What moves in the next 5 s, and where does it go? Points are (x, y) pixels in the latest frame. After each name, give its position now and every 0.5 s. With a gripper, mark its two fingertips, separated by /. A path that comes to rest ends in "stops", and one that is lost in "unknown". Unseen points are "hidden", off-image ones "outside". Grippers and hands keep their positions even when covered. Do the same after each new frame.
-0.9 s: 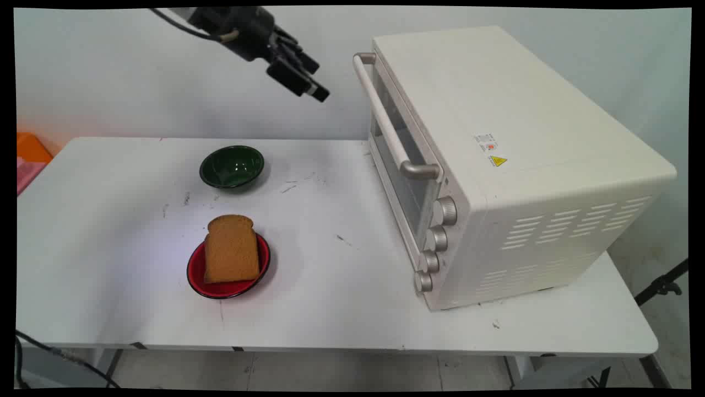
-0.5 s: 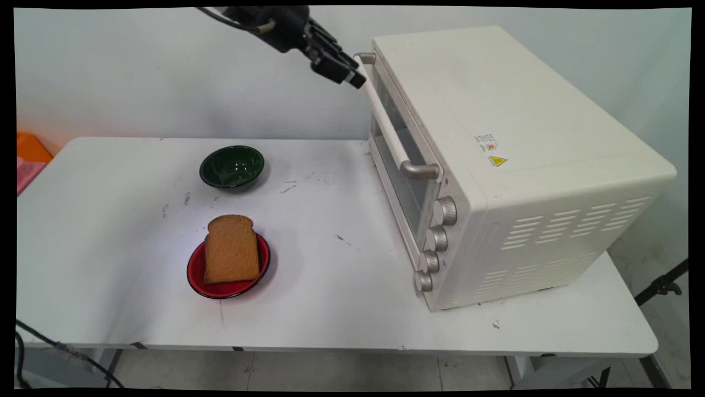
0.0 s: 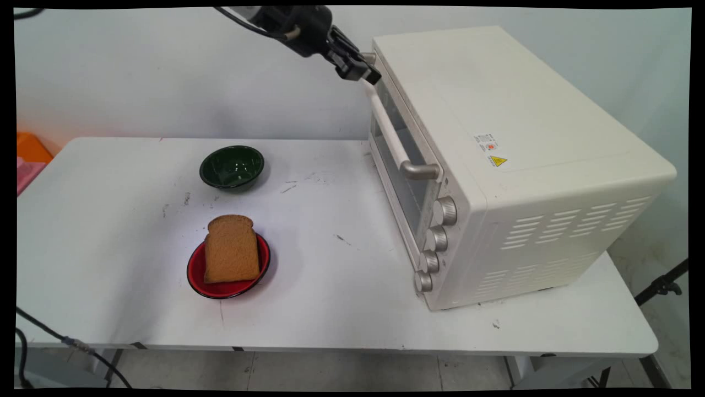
toaster oven glass door: (397, 149) (397, 149) (397, 149) (394, 150) (390, 151) (383, 153) (372, 157) (362, 163) (354, 170) (347, 178) (340, 185)
black robot gripper: (377, 79)/(369, 65) (388, 89)/(380, 76) (392, 100)/(386, 91) (389, 107)/(384, 98) (381, 111)/(376, 103) (366, 115)/(360, 106) (347, 122)/(342, 114) (329, 133)/(325, 125) (316, 143)/(312, 136) (303, 154)/(300, 147) (291, 164)/(289, 156)

